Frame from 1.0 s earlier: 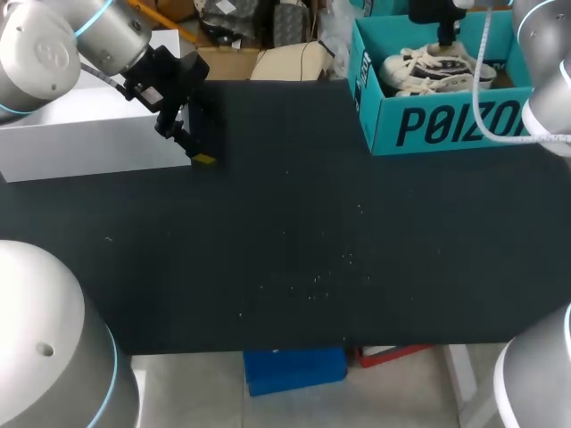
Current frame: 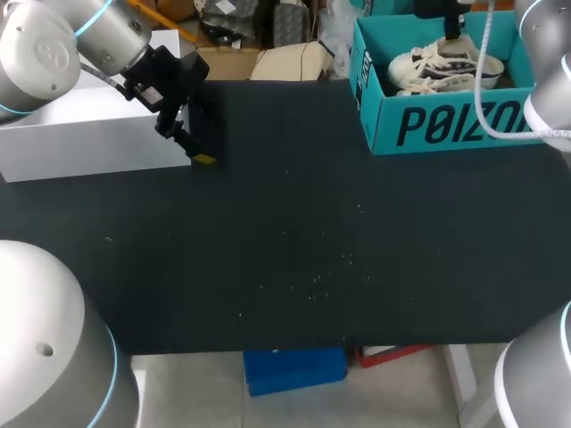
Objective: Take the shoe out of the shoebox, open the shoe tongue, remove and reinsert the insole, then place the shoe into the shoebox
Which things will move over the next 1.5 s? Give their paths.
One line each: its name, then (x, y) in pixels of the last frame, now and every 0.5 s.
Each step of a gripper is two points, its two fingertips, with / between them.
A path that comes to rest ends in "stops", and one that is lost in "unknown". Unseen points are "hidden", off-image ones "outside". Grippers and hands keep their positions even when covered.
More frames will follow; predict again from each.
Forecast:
robot's right gripper: (449, 42)/(449, 42) (447, 48)/(447, 47) (448, 52)/(447, 44) (444, 54)/(443, 32)

